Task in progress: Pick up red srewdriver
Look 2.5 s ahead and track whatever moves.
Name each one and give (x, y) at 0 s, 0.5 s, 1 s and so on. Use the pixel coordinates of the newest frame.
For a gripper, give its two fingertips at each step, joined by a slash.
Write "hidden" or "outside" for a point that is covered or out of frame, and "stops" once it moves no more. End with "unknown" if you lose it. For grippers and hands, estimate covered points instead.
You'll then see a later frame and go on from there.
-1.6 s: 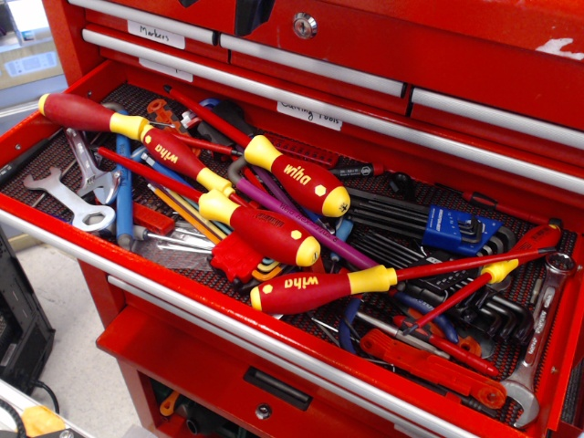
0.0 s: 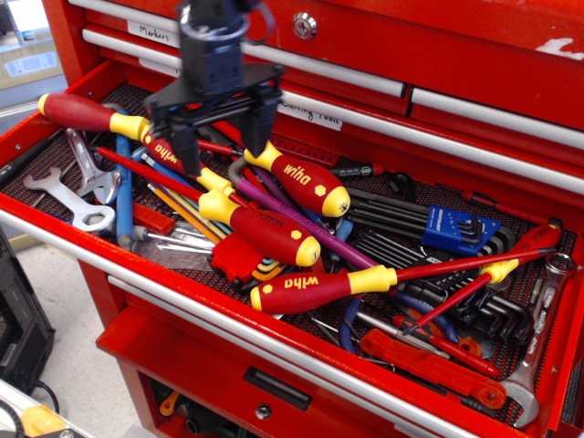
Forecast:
large red and yellow screwdriver: (235, 216) (235, 216) (235, 217) (235, 216) (235, 204) (212, 133)
black robot gripper: (193, 175)/(256, 154) (201, 212)/(255, 185) (205, 233)/(250, 201) (206, 242)/(243, 208) (203, 219)/(236, 192) (173, 144)/(210, 117)

